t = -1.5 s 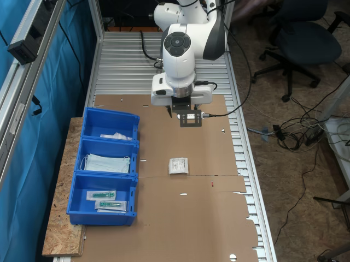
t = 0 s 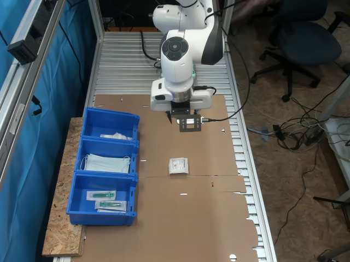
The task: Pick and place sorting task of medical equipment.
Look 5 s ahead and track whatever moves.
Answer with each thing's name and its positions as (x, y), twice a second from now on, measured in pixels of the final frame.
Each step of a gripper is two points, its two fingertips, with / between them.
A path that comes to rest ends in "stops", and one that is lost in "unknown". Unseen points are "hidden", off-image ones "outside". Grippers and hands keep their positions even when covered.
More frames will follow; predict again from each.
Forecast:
robot gripper: (171, 123)/(195, 123) (171, 132)/(194, 132) (171, 141)/(194, 140) (170, 149)/(192, 149) (169, 157)/(190, 157) (169, 164)/(190, 164) (173, 166)/(193, 166) (171, 167)/(192, 167) stops

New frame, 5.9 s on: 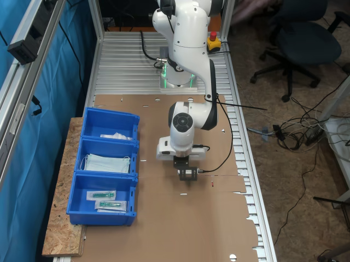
white gauze packet: (182, 166) (182, 166) hidden hidden hidden hidden (112, 117) (103, 112) (101, 112) (105, 114) (123, 125)
robot gripper: (178, 168)/(183, 168) (178, 168)/(183, 168) (179, 164)/(184, 164) (177, 150)/(182, 150) (157, 134)/(162, 134) (131, 124)/(136, 126) (111, 116)/(115, 119) (102, 112)/(106, 115) (101, 112)/(104, 115) (100, 111)/(106, 116) (96, 107)/(112, 118)

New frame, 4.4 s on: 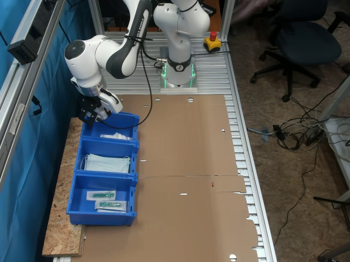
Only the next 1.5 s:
white gauze packet: (101, 112) (119, 123) (130, 129) (130, 129)
robot gripper: (101, 112)/(104, 115) (97, 107)/(111, 118) (95, 105)/(115, 120) (107, 113)/(131, 123)

